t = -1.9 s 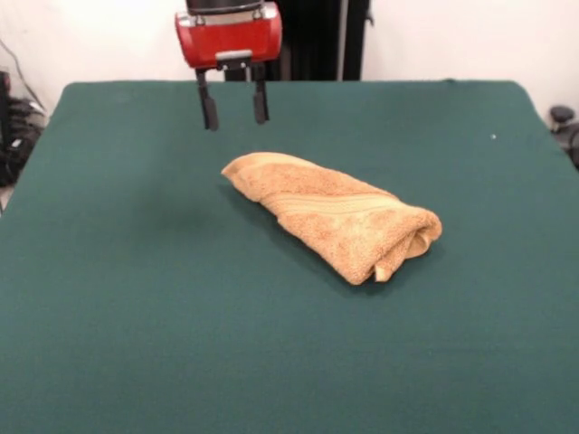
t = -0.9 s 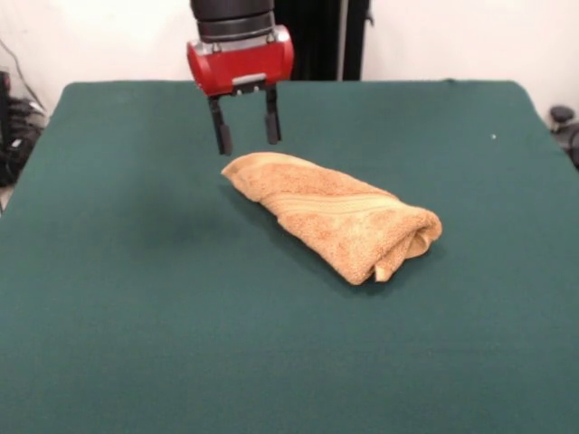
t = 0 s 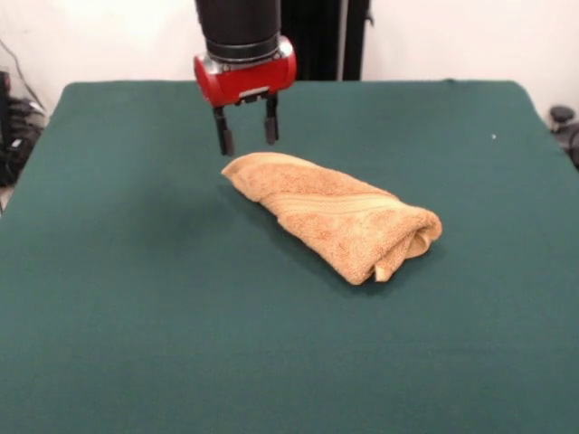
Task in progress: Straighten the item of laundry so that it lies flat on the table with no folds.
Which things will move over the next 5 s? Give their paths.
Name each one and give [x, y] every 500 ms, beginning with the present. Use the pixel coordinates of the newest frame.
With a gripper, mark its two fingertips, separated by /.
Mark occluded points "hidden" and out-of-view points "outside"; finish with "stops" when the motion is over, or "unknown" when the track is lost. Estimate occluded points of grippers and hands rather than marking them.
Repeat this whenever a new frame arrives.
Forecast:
gripper: [271, 143]/[239, 151] [259, 149]/[227, 158] [245, 155]/[212, 163] [243, 161]/[211, 170] [239, 157]/[208, 166] [227, 158]/[196, 166] [233, 164]/[203, 173] [236, 166]/[208, 176] [239, 167]/[210, 177] [234, 160]/[205, 169] [227, 148]/[197, 157]

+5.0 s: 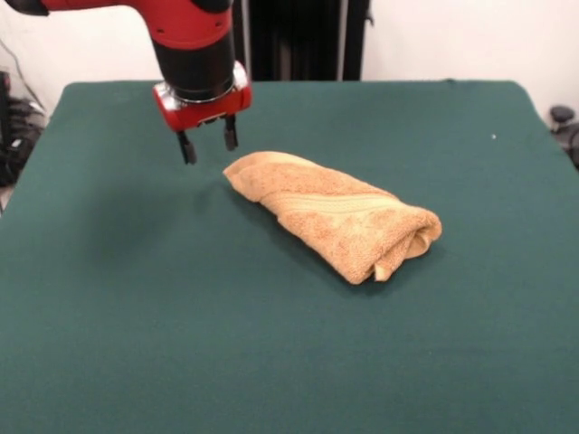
orange towel: [337, 212] [337, 212] [337, 212] [337, 213] [336, 214] [333, 218] [334, 220] [332, 222] [330, 222] [316, 208] [255, 159]
gripper: [231, 149]/[201, 159] [245, 154]/[216, 165] [256, 159]/[228, 170] [257, 165]/[230, 176] [247, 182]/[219, 193] [242, 189]/[212, 200] [249, 191]/[219, 203] [232, 197]/[232, 197] [232, 197]/[232, 197] [231, 166]/[231, 166] [211, 74]/[211, 74]

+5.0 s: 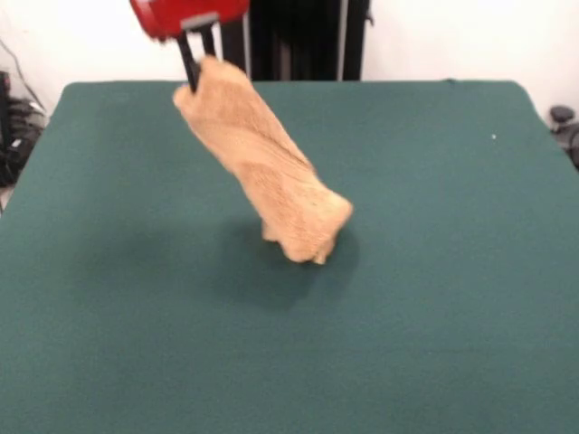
orange towel: [264, 163] [194, 128] [192, 113] [197, 137] [343, 241] [356, 289] [250, 293] [191, 279] [196, 274] [199, 263] [177, 231]
gripper: [213, 86]/[213, 86] [191, 6]/[191, 6] outside outside [321, 134]/[321, 134] [348, 156]/[348, 156] [220, 168]/[220, 168] [122, 183]/[122, 183] [138, 183]/[138, 183] [146, 158]/[146, 158] [123, 120]/[123, 120]

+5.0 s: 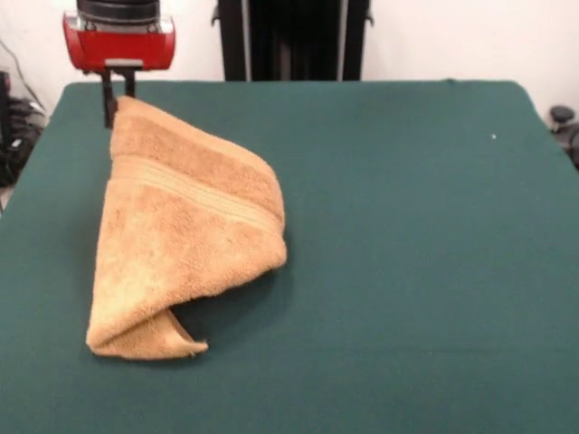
orange towel: [177, 231] [171, 211] [169, 195] [160, 163] [145, 137] [140, 132] [128, 118] [109, 105] [100, 98] [112, 105] [123, 122]
gripper: [127, 126]/[127, 126] [119, 109]/[119, 109] [129, 97]/[129, 97] [128, 70]/[128, 70] [100, 37]/[100, 37] [95, 34]/[95, 34] [86, 25]/[86, 25] outside outside outside [123, 35]/[123, 35]

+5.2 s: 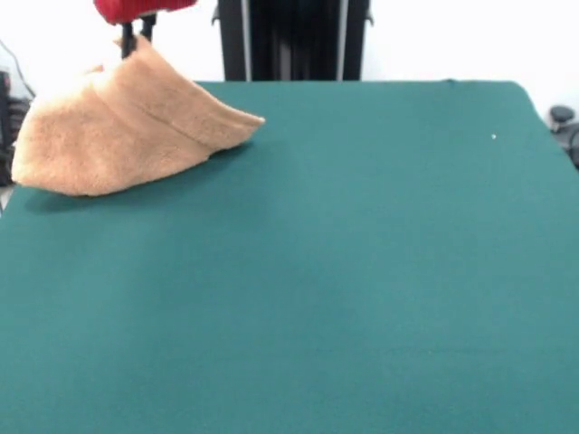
orange towel: [124, 129] [146, 166] [163, 185] [193, 211] [259, 252] [298, 282] [311, 293] stops
gripper: [137, 54]/[137, 54] [213, 122]/[213, 122] [254, 181]/[254, 181] [283, 180]/[283, 180] [354, 174]/[354, 174] [405, 199]/[405, 199] [388, 235]/[365, 236] [369, 236]/[341, 237] [354, 231]/[327, 231] [342, 225]/[314, 224] [352, 225]/[321, 224]

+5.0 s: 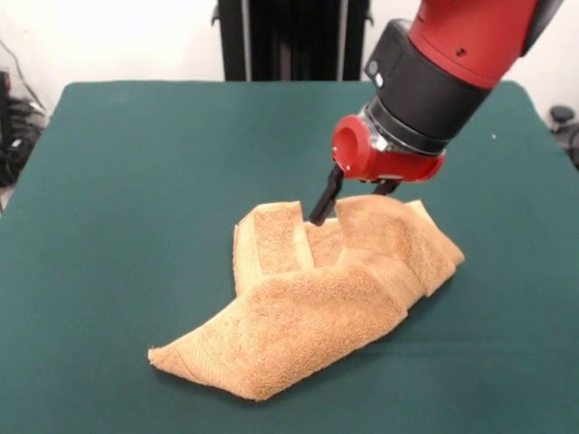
gripper: [352, 225]/[321, 224] [363, 227]/[333, 227] [342, 206]/[314, 206] [336, 202]/[307, 202] [336, 202]/[308, 202] [336, 202]/[308, 202] [334, 203]/[306, 203] [329, 209]/[301, 209] [320, 209]/[293, 209] [298, 194]/[273, 192] [291, 199]/[266, 195]

